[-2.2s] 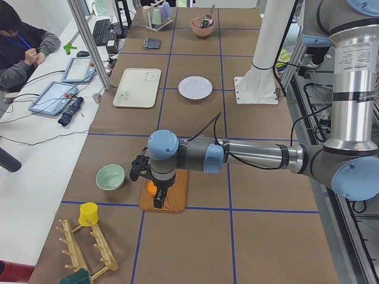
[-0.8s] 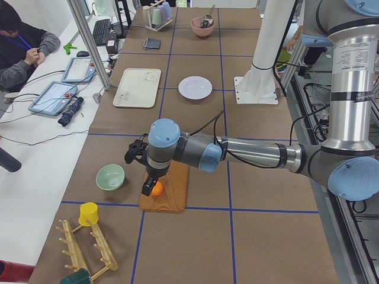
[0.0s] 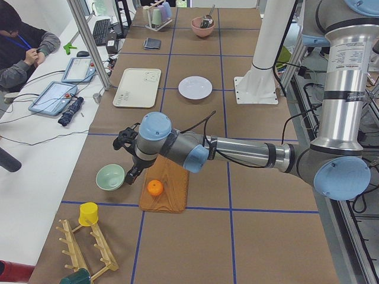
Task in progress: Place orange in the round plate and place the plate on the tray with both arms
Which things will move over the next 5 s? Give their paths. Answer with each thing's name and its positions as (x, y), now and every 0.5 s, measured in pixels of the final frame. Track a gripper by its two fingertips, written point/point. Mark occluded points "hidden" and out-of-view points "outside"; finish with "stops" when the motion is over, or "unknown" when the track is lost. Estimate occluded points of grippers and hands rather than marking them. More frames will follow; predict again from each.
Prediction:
orange: (155, 188) (155, 188) (155, 188) (155, 188) (155, 187) (156, 184) (157, 182) (156, 152) (159, 125) (172, 111) (185, 97)
robot's left gripper: (132, 181)/(146, 164) (136, 187)/(150, 171) (145, 190)/(155, 174) (151, 192)/(160, 177) (147, 194)/(156, 180) (149, 195)/(157, 181) (150, 189)/(157, 178) (145, 162)/(152, 151) (154, 127)/(157, 116) (172, 97)/(173, 89) (188, 91)/(188, 84)
robot's right gripper: (183, 3)/outside (179, 8)/(179, 5) (181, 23)/(182, 18) (182, 26)/(184, 22) (182, 26)/(184, 22) (182, 26)/(183, 22) (182, 27)/(183, 22) (182, 27)/(183, 22) (182, 30)/(182, 26) (182, 33)/(184, 32) (185, 38)/(188, 40)

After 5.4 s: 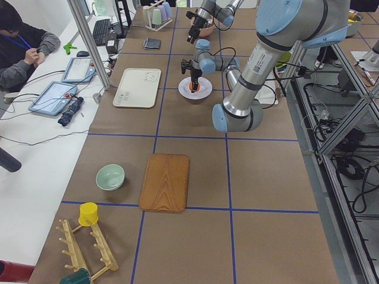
robot's left gripper: (192, 93)/(192, 86) (192, 94)/(191, 85) (186, 88)/(187, 79) (162, 107)/(167, 97) (136, 155)/(148, 142) (133, 202)/(145, 183) (135, 216)/(146, 195) stops
robot's right gripper: (188, 43)/(191, 45) (189, 46)/(192, 48) (190, 49)/(194, 51) (194, 54)/(198, 57) (200, 58)/(205, 62) (207, 64)/(211, 68) (209, 75)/(214, 79) (204, 78)/(209, 81) (202, 81)/(205, 82) (201, 83)/(204, 84) (200, 81)/(201, 82)

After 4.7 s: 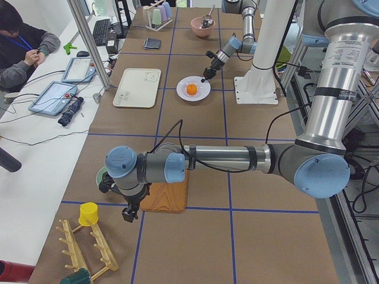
orange: (191, 89) (185, 83) (178, 77) (169, 73) (152, 76) (135, 79) (132, 84) stops
round white plate: (193, 89) (187, 82) (181, 75) (173, 70) (157, 73) (141, 77) (137, 83) (136, 85) stops
robot's left gripper: (136, 217)/(147, 195) (135, 216)/(147, 195) (137, 217)/(147, 195) (141, 215)/(150, 193) (148, 212)/(155, 190) (149, 211)/(156, 188) (149, 210)/(156, 188) (149, 210)/(156, 188) (149, 210)/(156, 188) (153, 207)/(159, 185) (160, 203)/(165, 181)
robot's right gripper: (201, 83)/(203, 84) (199, 79)/(200, 80) (194, 69)/(194, 70) (184, 58)/(184, 59) (164, 61)/(164, 62) (151, 72)/(151, 73) (147, 80)/(148, 81) (148, 80)/(152, 83) (158, 74)/(165, 73) (162, 55)/(166, 49) (165, 28)/(165, 21)

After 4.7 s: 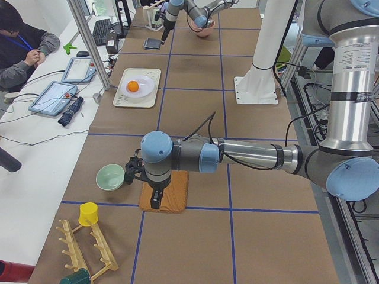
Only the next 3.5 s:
robot's right gripper: (162, 46)/(165, 39) (169, 19)/(168, 12) (183, 6)/(181, 0) (189, 3)/outside (193, 4)/outside stops

